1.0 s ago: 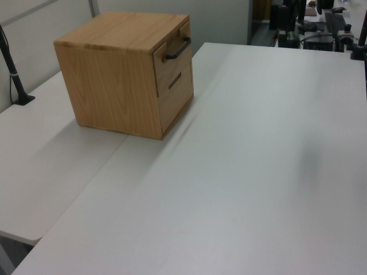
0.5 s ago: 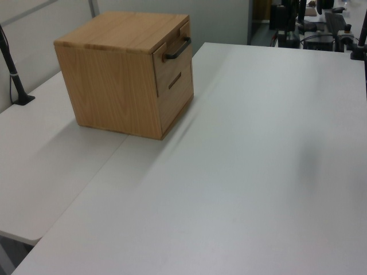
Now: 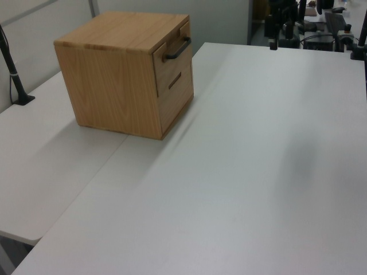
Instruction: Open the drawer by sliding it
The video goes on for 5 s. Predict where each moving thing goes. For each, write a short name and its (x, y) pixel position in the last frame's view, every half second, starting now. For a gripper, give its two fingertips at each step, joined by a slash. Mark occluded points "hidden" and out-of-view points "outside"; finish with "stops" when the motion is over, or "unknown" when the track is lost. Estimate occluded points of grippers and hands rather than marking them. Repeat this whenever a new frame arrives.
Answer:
wooden drawer with black handle: (143, 57) (143, 57) (143, 57) (143, 57) (143, 57) (143, 57) (143, 57) (144, 57) (153, 58) (168, 60) (180, 61)
gripper: (289, 39)/(274, 50) (260, 44)/(235, 45) (223, 48)/(199, 34) (203, 47)/(185, 27) (199, 58)/(185, 39) (193, 56)/(182, 41) (185, 55)/(178, 45) (182, 52)/(180, 48) (194, 53)/(191, 50) (212, 56)/(209, 52) (224, 58)/(222, 54)

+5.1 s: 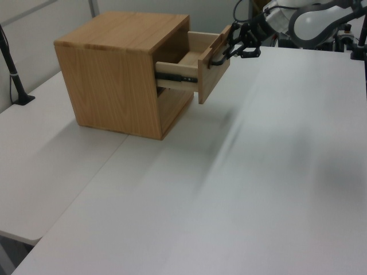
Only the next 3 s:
wooden drawer with black handle: (182, 62) (189, 63) (195, 63) stops
gripper: (227, 58)/(224, 54) (234, 60)/(231, 57) (250, 73)/(234, 61) (259, 40)/(235, 24) (285, 32)/(259, 28) (302, 29)/(297, 42) (297, 38)/(296, 53)

